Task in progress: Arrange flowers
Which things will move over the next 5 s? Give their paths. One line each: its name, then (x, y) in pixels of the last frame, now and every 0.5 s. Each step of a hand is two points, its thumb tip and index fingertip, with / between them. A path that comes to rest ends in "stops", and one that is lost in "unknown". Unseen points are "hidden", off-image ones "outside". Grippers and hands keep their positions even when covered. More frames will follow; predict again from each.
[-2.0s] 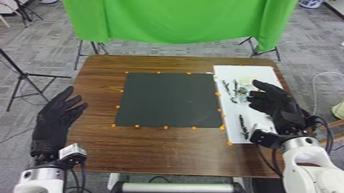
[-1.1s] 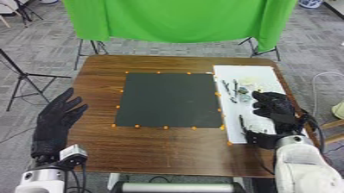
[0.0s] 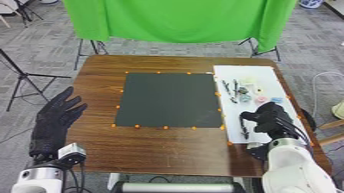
right hand: (241, 115)/(255, 128) (238, 124)/(246, 136) (236, 134)/(245, 141) (235, 133)/(242, 141) (235, 132)/(240, 141) (238, 131)/(241, 140) (239, 130)/(242, 140) (245, 130)/(248, 140) (243, 125)/(245, 137) (239, 120)/(238, 133) (234, 117)/(233, 130)

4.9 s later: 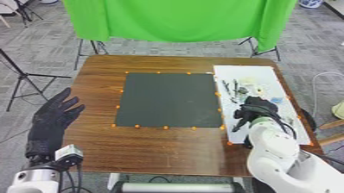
dark green leafy stem: (242, 124) hidden hidden hidden hidden (246, 129) (250, 129) stops
right hand: (235, 115)/(233, 130) (230, 123)/(234, 131) (228, 124)/(233, 132) (226, 125)/(231, 133) (226, 126)/(231, 135) (235, 127)/(239, 138) (243, 128)/(247, 138) (244, 128)/(248, 137) (244, 128)/(248, 136) (244, 128)/(247, 135) (239, 128)/(245, 135)

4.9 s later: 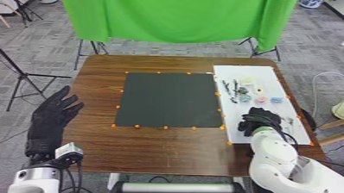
dark green leafy stem: (249, 128) hidden hidden hidden hidden (249, 127) (245, 117) (213, 104) (166, 102) (142, 114) (142, 115)
left hand: (68, 87)/(76, 97) (67, 87)/(75, 98) (68, 86)/(76, 96) (67, 87)/(75, 97) (66, 88)/(74, 98) (65, 88)/(73, 99) (61, 88)/(70, 99) (51, 90)/(59, 101) (47, 88)/(56, 98) (59, 76)/(67, 86) (62, 78)/(70, 89)
right hand: (240, 128)/(246, 135) (238, 128)/(242, 137) (236, 127)/(240, 136) (238, 127)/(242, 137) (240, 128)/(243, 139) (242, 127)/(245, 137) (239, 118)/(242, 126) (209, 103)/(212, 110) (164, 98)/(167, 105) (140, 106)/(144, 115) (142, 100)/(148, 112)

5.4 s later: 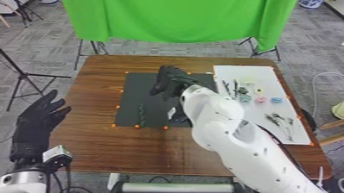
branching green sprig: (281, 124) hidden hidden (280, 123) (277, 118) (274, 114) (266, 105) (236, 86) (192, 94) (156, 101) (157, 105)
left hand: (56, 91)/(64, 101) (62, 94)/(70, 104) (64, 92)/(72, 102) (67, 92)/(74, 102) (66, 92)/(73, 102) (65, 92)/(73, 102) (63, 92)/(71, 102) (59, 91)/(67, 101) (65, 85)/(73, 95) (70, 80)/(77, 90) (72, 80)/(79, 90)
right hand: (151, 93)/(164, 99) (230, 99)/(242, 107) (270, 121)/(280, 128) (280, 128)/(288, 134) (279, 122)/(285, 128) (278, 116)/(282, 123) (271, 106)/(274, 114) (240, 87)/(244, 95) (195, 92)/(198, 99) (158, 97)/(162, 104) (157, 100)/(162, 107)

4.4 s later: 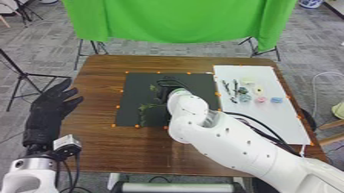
branching green sprig: (156, 100) (156, 104) (157, 108) (157, 112) stops
left hand: (70, 80)/(77, 91) (71, 80)/(78, 90) (73, 80)/(80, 90) (75, 79)/(81, 89) (74, 81)/(80, 91) (68, 86)/(75, 95) (69, 88)/(75, 99) (73, 85)/(80, 95) (74, 84)/(82, 95) stops
right hand: (159, 96)/(162, 103) (157, 100)/(162, 106) (156, 103)/(162, 110) (154, 107)/(161, 113) (152, 106)/(162, 113) (156, 90)/(169, 97) (204, 84)/(216, 91) (228, 81)/(236, 91) (228, 84)/(236, 93) (226, 89)/(233, 95) (224, 92)/(230, 97)

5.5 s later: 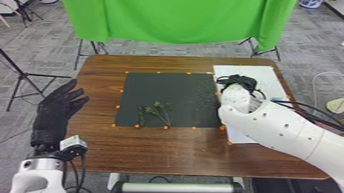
right hand: (223, 92)/(228, 97) (224, 91)/(230, 97) (229, 89)/(234, 95) (233, 73)/(237, 82) (229, 78)/(235, 86) (228, 88)/(234, 94) (227, 88)/(233, 94) (226, 87)/(231, 94) (227, 87)/(231, 94) stops

